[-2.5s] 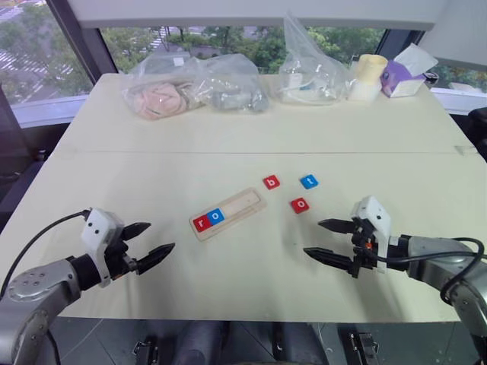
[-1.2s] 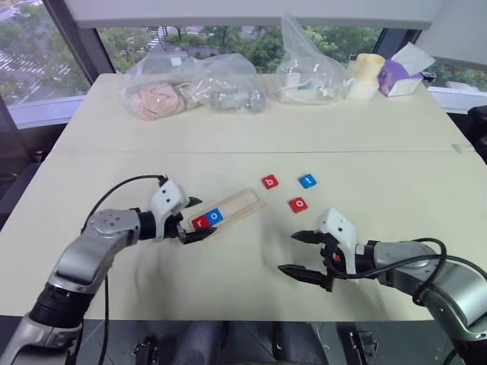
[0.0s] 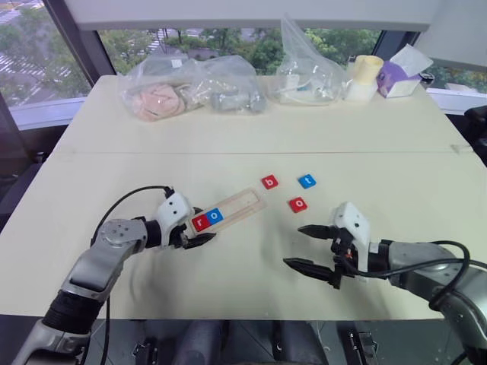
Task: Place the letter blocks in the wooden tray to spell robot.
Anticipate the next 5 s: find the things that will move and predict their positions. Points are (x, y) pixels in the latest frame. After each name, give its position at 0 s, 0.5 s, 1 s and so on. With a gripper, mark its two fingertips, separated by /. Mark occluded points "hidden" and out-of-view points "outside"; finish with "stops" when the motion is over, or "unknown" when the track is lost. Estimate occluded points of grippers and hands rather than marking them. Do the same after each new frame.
wooden tray: (228, 214) (231, 218) (234, 223) (238, 227) (237, 227) (235, 226) stops
blue letter o block: (215, 216) (218, 218) (221, 221) (225, 224) (223, 224) (221, 224) stops
red letter b block: (270, 182) (269, 182) (267, 181) (265, 181) (282, 186) (304, 191) (326, 197) (324, 220) (321, 229) (320, 234) (317, 231)
red letter o block: (298, 205) (297, 204) (295, 204) (294, 203) hidden hidden (285, 201) stops
blue letter t block: (307, 181) (306, 180) (304, 180) (302, 179) hidden hidden (294, 178) stops
left gripper: (204, 211)/(217, 234) (195, 203)/(208, 229) (185, 194)/(196, 222) (174, 186)/(184, 214) (185, 177)/(199, 204) (204, 179)/(219, 207) (223, 180)/(238, 210) (221, 190)/(233, 221) (219, 199)/(227, 233) (213, 219)/(217, 262) (204, 224)/(210, 265)
right gripper: (298, 230)/(282, 259) (298, 211)/(280, 236) (294, 195)/(272, 214) (289, 179)/(264, 192) (293, 181)/(270, 191) (313, 188)/(294, 195) (333, 195)/(319, 199) (330, 209)/(313, 220) (326, 208)/(306, 226) (328, 219)/(316, 249) (319, 219)/(314, 248)

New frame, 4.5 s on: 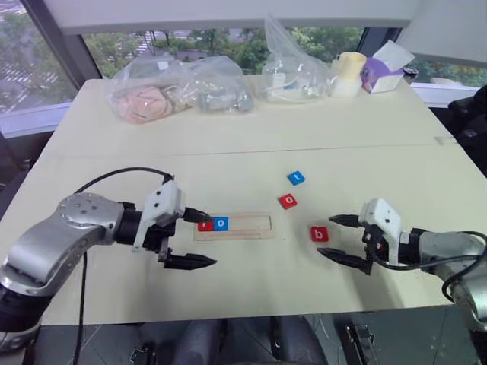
red letter b block: (320, 234) (317, 231) (301, 221) (275, 221) (250, 221) (234, 221) stops
red letter o block: (288, 202) (287, 201) (285, 200) hidden hidden hidden hidden (285, 200) (289, 197) (295, 192) (306, 225)
left gripper: (213, 219)/(217, 262) (204, 224)/(210, 265) (187, 219)/(196, 256) (180, 218)/(190, 253) (173, 217)/(185, 250) (173, 214)/(186, 246) (194, 204)/(209, 235) (216, 194)/(231, 224) (219, 193)/(234, 224) (218, 198)/(232, 230) (225, 200)/(237, 233)
right gripper: (328, 219)/(316, 249) (319, 219)/(314, 248) (304, 214)/(300, 229) (278, 213)/(275, 229) (252, 212)/(250, 228) (240, 209)/(236, 226) (265, 198)/(251, 213) (290, 187)/(265, 199) (298, 188)/(277, 197) (302, 189)/(288, 195) (313, 221)/(296, 226)

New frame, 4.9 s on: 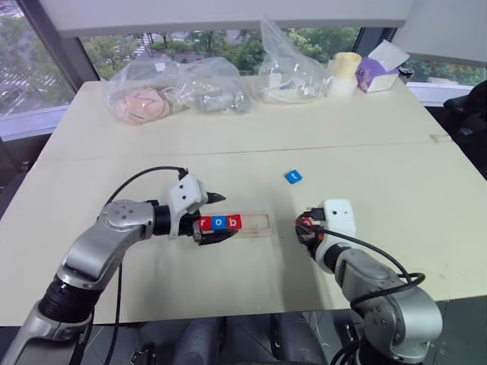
red letter o block: (306, 224) (306, 230) (306, 230) (306, 231) (276, 218) (253, 211) (249, 220) stops
left gripper: (226, 198)/(239, 230) (221, 208)/(231, 241) (213, 215)/(222, 252) (205, 223)/(213, 262) (193, 218)/(201, 256) (186, 214)/(195, 249) (188, 214)/(197, 249) (190, 214)/(200, 249) (193, 214)/(203, 248) (204, 183)/(221, 213) (212, 173)/(231, 200)
right gripper: (313, 221)/(298, 227) (315, 221)/(289, 222) (308, 221)/(295, 231) (302, 220)/(302, 239) (274, 208)/(274, 227) (253, 202)/(251, 219) (249, 211)/(248, 229) (251, 212)/(249, 233) (258, 191)/(255, 220) (287, 175)/(272, 195) (300, 171)/(284, 181)

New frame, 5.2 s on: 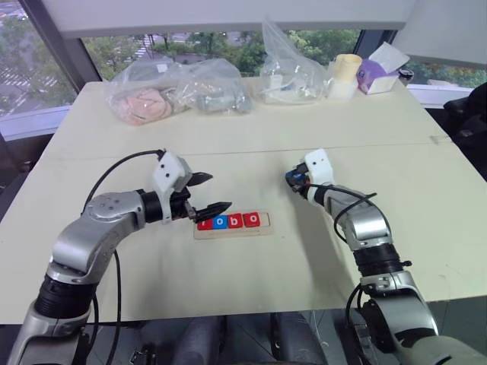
blue letter t block: (294, 176) (309, 196) (309, 222) (307, 224) (305, 224) (300, 223) (269, 214) (263, 219) (264, 220) (268, 220) (263, 219)
left gripper: (213, 176)/(232, 203) (228, 185)/(242, 216) (232, 190)/(243, 222) (224, 199)/(233, 234) (216, 213)/(224, 251) (211, 213)/(220, 249) (205, 211)/(215, 247) (206, 213)/(218, 248) (206, 211)/(219, 245) stops
right gripper: (300, 171)/(286, 179) (315, 192)/(301, 198) (322, 200)/(300, 206) (322, 190)/(303, 208) (311, 215)/(308, 243) (302, 215)/(299, 231) (270, 205)/(269, 223) (264, 211)/(265, 228) (265, 212)/(265, 229) (269, 212)/(270, 228) (264, 211)/(265, 227)

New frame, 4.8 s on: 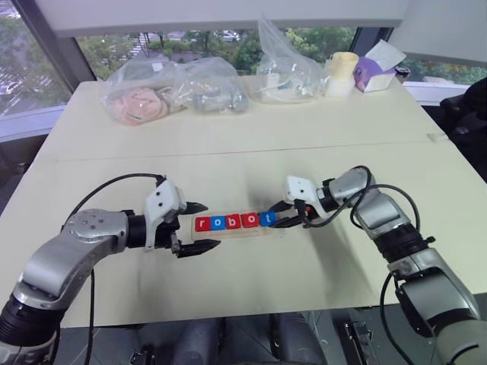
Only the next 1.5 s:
red letter r block: (204, 224) (200, 224) (203, 233) (204, 233)
blue letter t block: (267, 218) (258, 219) (258, 214) (259, 214)
right gripper: (268, 211)/(269, 227) (258, 211)/(259, 227) (255, 201)/(256, 234) (264, 180)/(258, 210)

